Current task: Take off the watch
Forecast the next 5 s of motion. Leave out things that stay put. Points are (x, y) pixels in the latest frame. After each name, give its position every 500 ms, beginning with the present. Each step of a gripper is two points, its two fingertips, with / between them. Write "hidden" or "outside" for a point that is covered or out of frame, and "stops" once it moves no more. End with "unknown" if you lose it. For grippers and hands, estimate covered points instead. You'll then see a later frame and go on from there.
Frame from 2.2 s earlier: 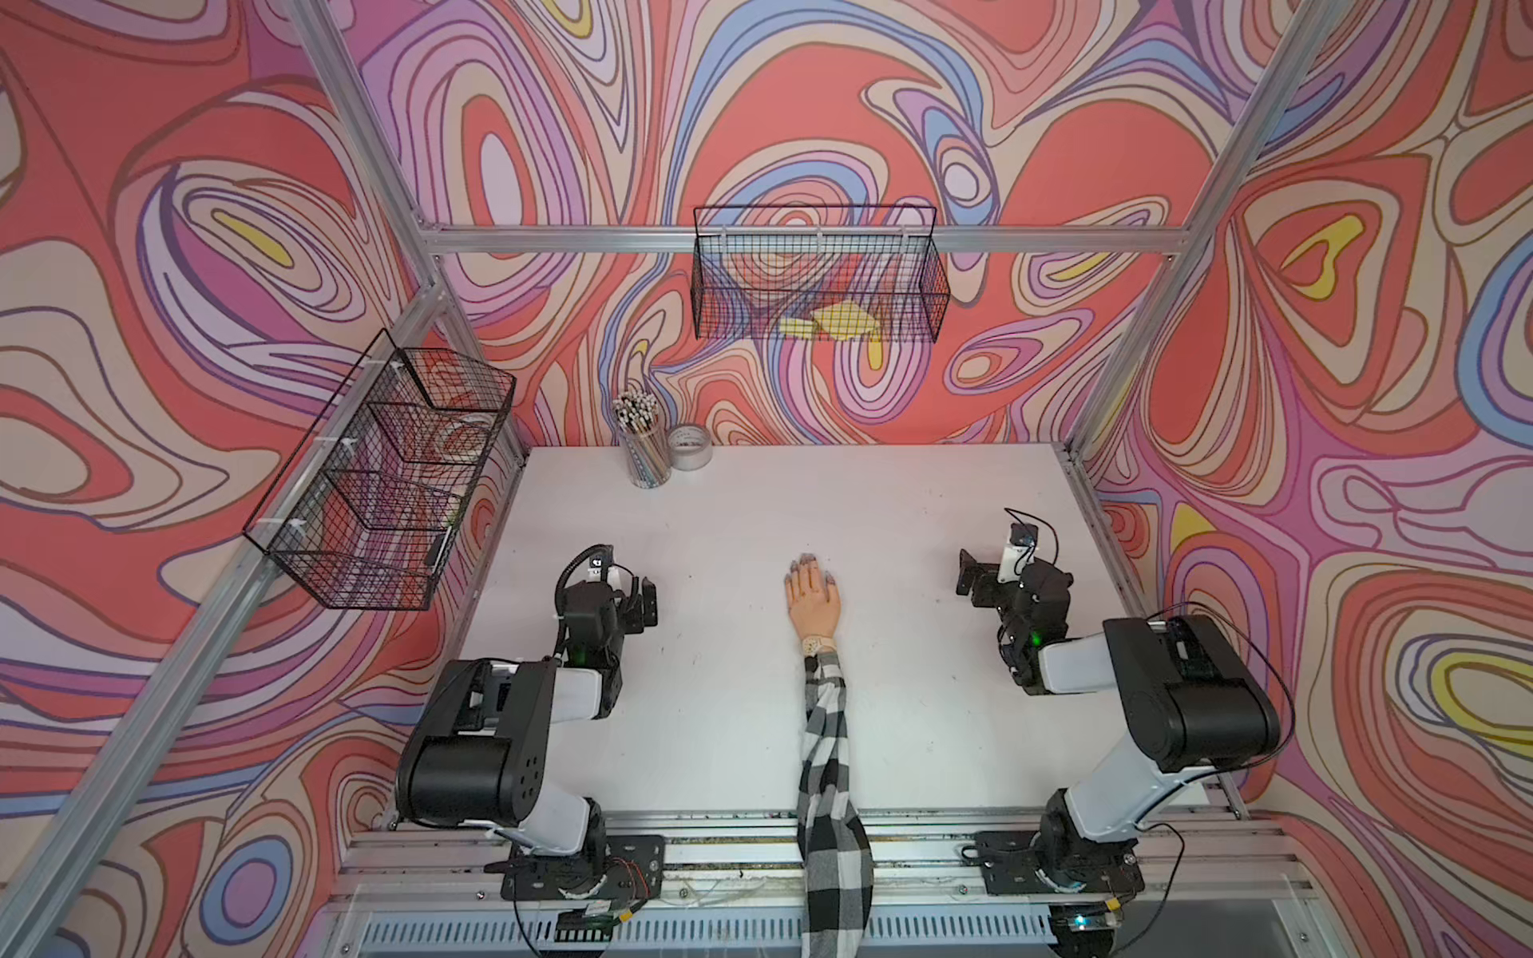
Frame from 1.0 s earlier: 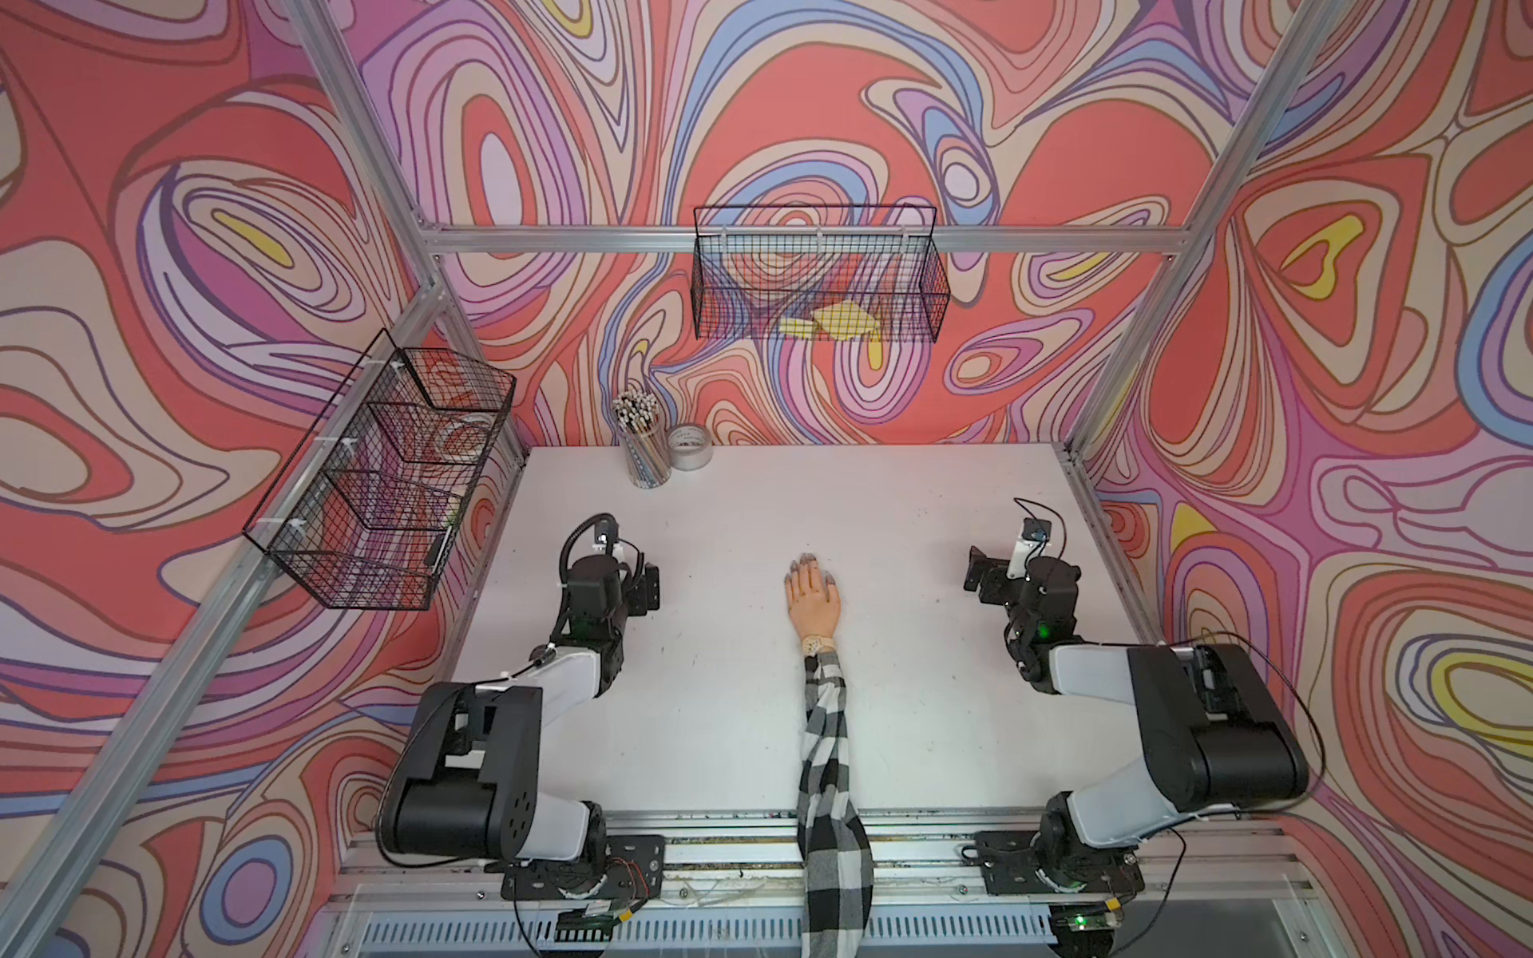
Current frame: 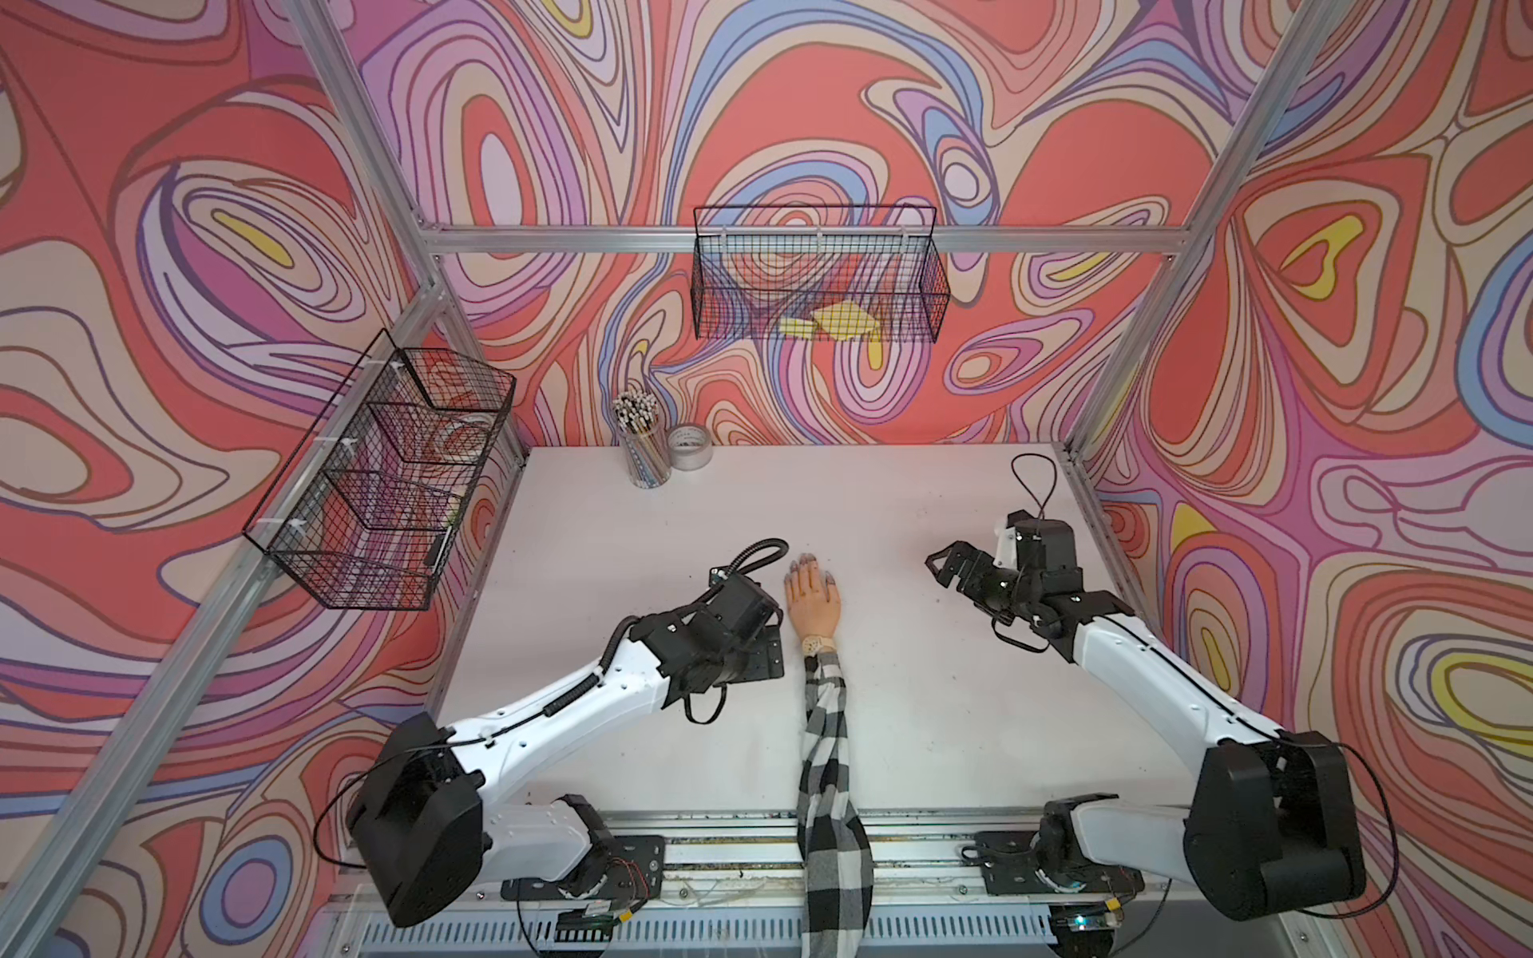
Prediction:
robot's left gripper: (721, 658)/(776, 651) (785, 668)/(840, 663) (799, 673)/(853, 670) (807, 679)/(840, 677) (823, 672)/(836, 671) (825, 668)/(841, 667) (826, 669)/(843, 668) (789, 641)/(843, 638) (707, 627)/(763, 612) (676, 642)/(728, 620) (672, 643)/(721, 620)
robot's right gripper: (928, 561)/(970, 588) (901, 577)/(940, 602) (900, 577)/(938, 603) (898, 581)/(935, 608) (882, 588)/(913, 614) (850, 601)/(870, 620) (831, 605)/(834, 609) (842, 609)/(846, 613) (837, 590)/(845, 593) (835, 609)/(845, 608) (799, 609)/(826, 604)

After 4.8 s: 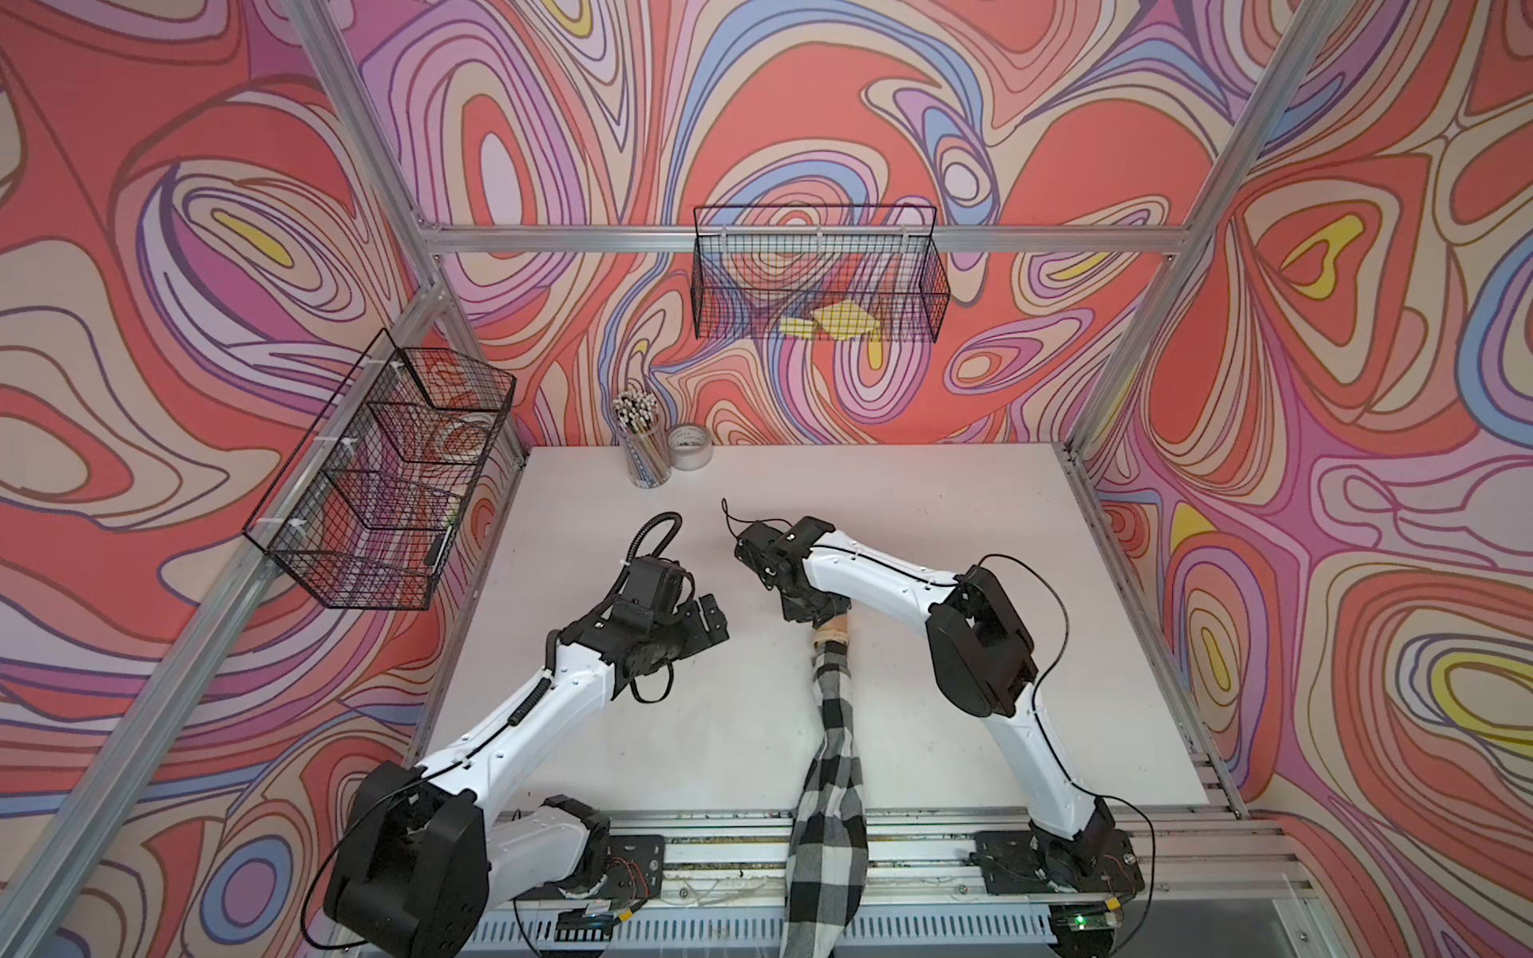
beige wristwatch: (831, 635) (803, 635) stops
robot's left gripper: (674, 643)/(724, 620) (669, 644)/(718, 621) (694, 638)/(739, 614) (726, 612)/(773, 592) (724, 615)/(772, 599) stops
robot's right gripper: (818, 608)/(838, 604) (765, 601)/(800, 600) (816, 581)/(854, 592) (805, 604)/(835, 613) (790, 633)/(818, 638) (791, 627)/(815, 632) (793, 630)/(807, 632) (793, 628)/(804, 630) (808, 624)/(824, 627) (791, 621)/(808, 623) (787, 629)/(804, 629)

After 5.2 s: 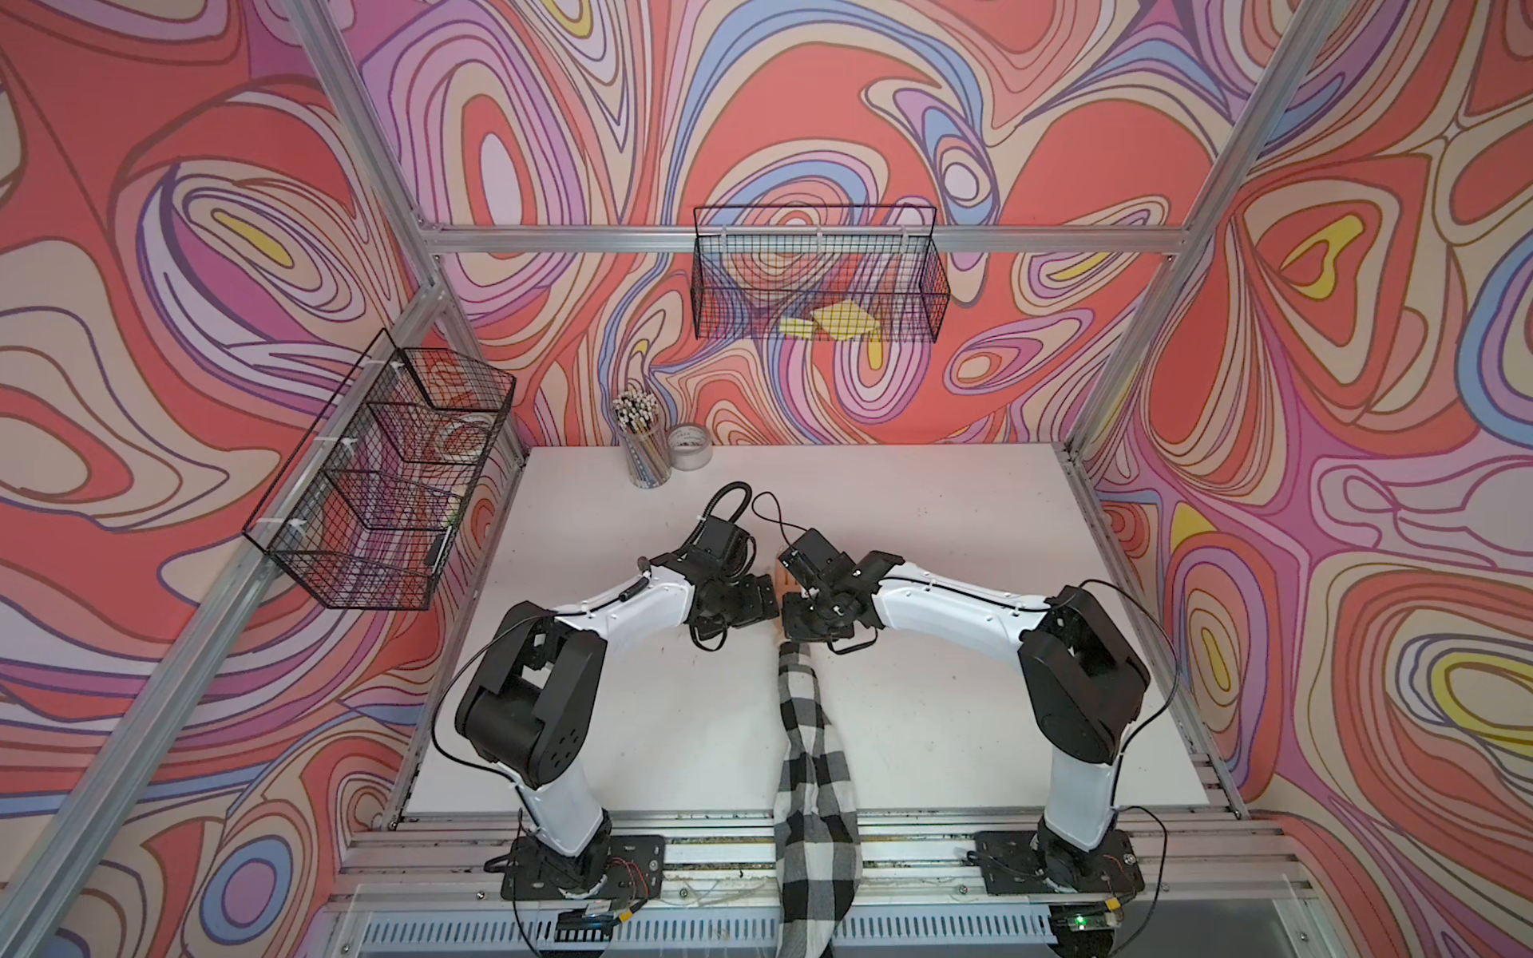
robot's left gripper: (731, 624)/(778, 608) (730, 631)/(776, 615) (730, 634)/(776, 619) (731, 634)/(777, 618) (732, 634)/(778, 618) (732, 636)/(777, 620) (732, 636)/(778, 621) (731, 640)/(777, 624) (736, 643)/(783, 627) (746, 663)/(793, 647) (748, 672)/(795, 657)
robot's right gripper: (788, 630)/(802, 630) (797, 631)/(798, 631) (807, 632)/(813, 634) (792, 614)/(814, 618) (794, 634)/(816, 633) (803, 635)/(808, 634) (820, 635)/(823, 637) (811, 616)/(832, 622) (807, 635)/(827, 635) (818, 639)/(822, 639) (825, 638)/(826, 638)

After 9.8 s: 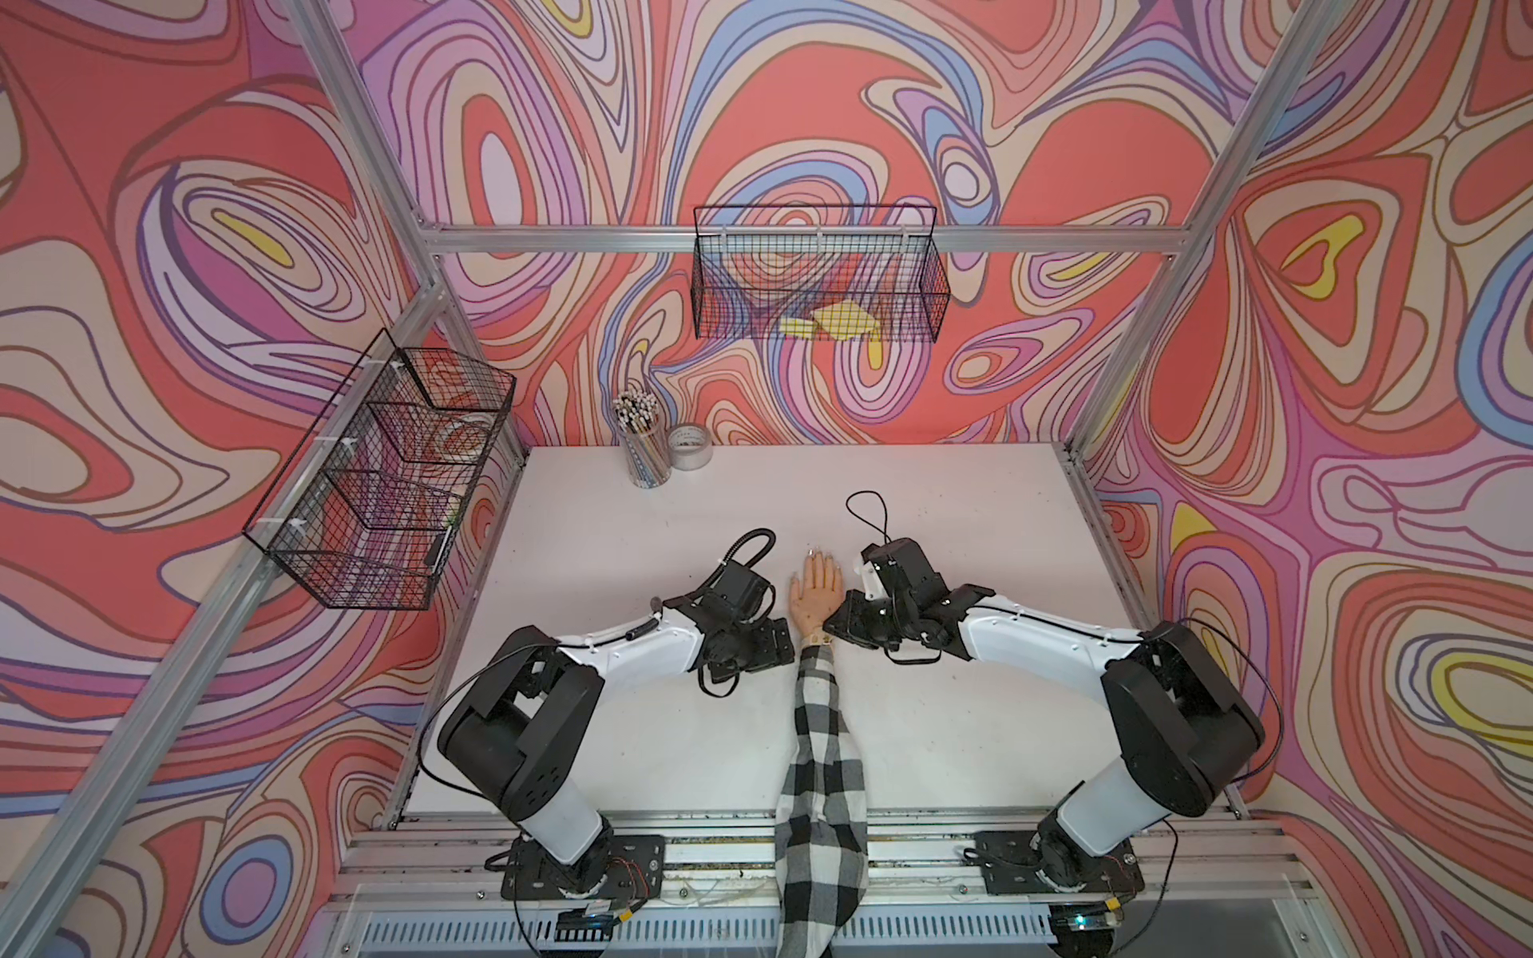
robot's left gripper: (745, 667)/(793, 653) (738, 651)/(786, 636) (725, 642)/(774, 626) (729, 644)/(777, 627) (734, 645)/(782, 630) (748, 646)/(795, 632) (764, 653)/(811, 639) (771, 657)/(817, 644) (777, 656)/(822, 641) (778, 655)/(823, 640) (799, 649)/(825, 642)

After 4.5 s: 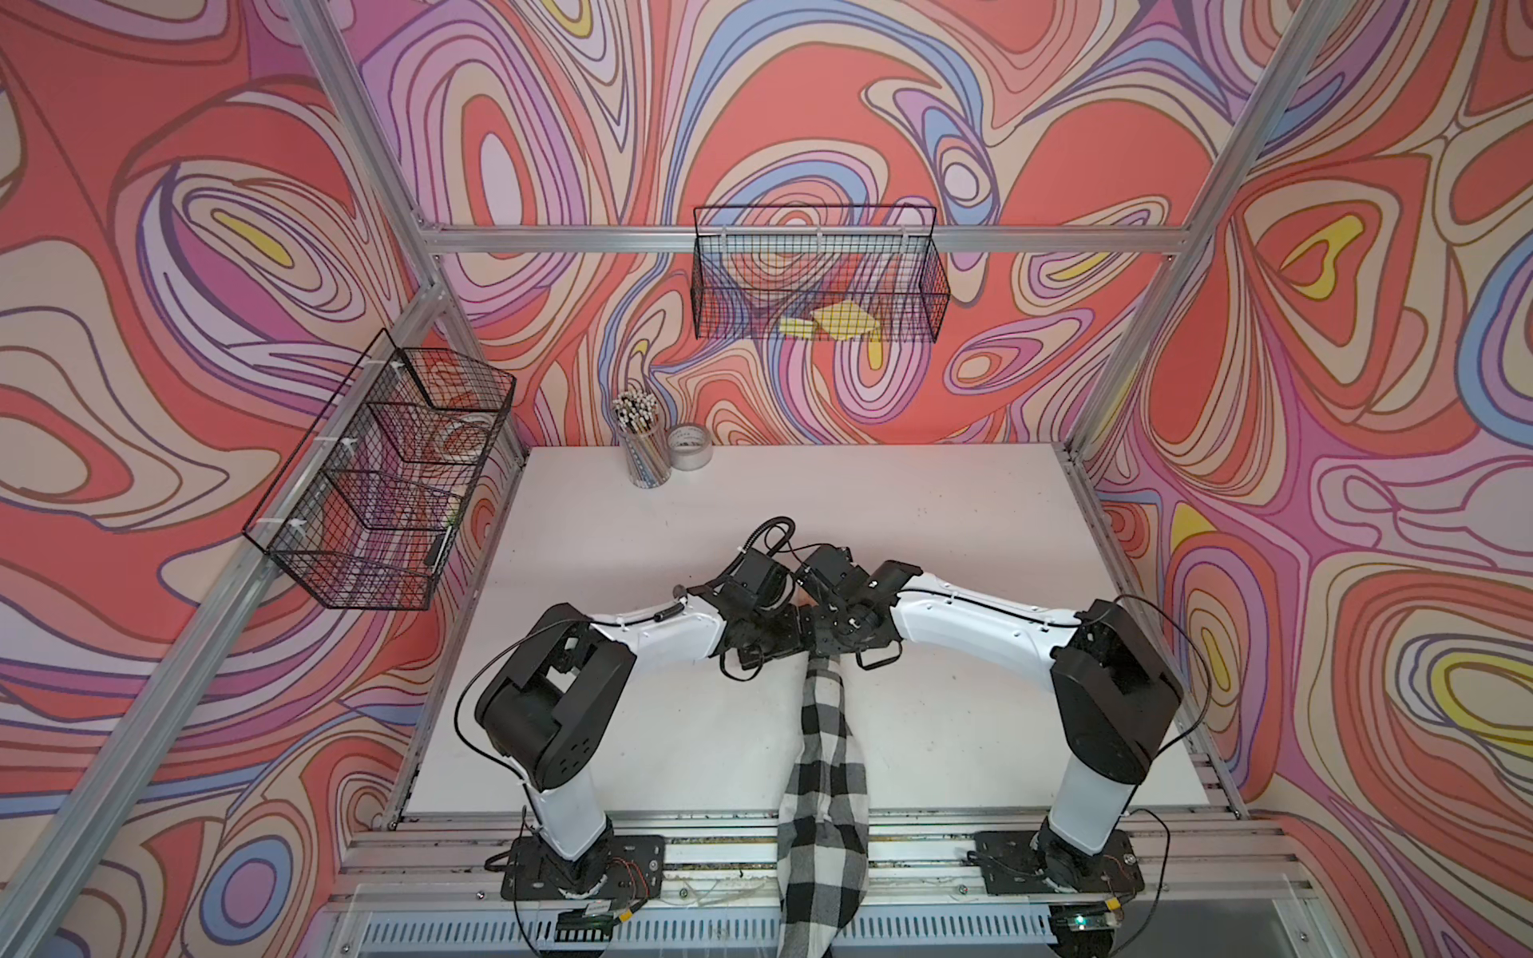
robot's right gripper: (836, 636)/(838, 636) (851, 637)/(852, 637) (854, 648)/(855, 648) (838, 636)/(839, 636) (822, 637)/(824, 637) (851, 641)/(852, 641) (846, 647)/(847, 647) (838, 643)/(840, 644) (829, 641)/(831, 641) (825, 639)/(826, 639) (797, 634)/(799, 635)

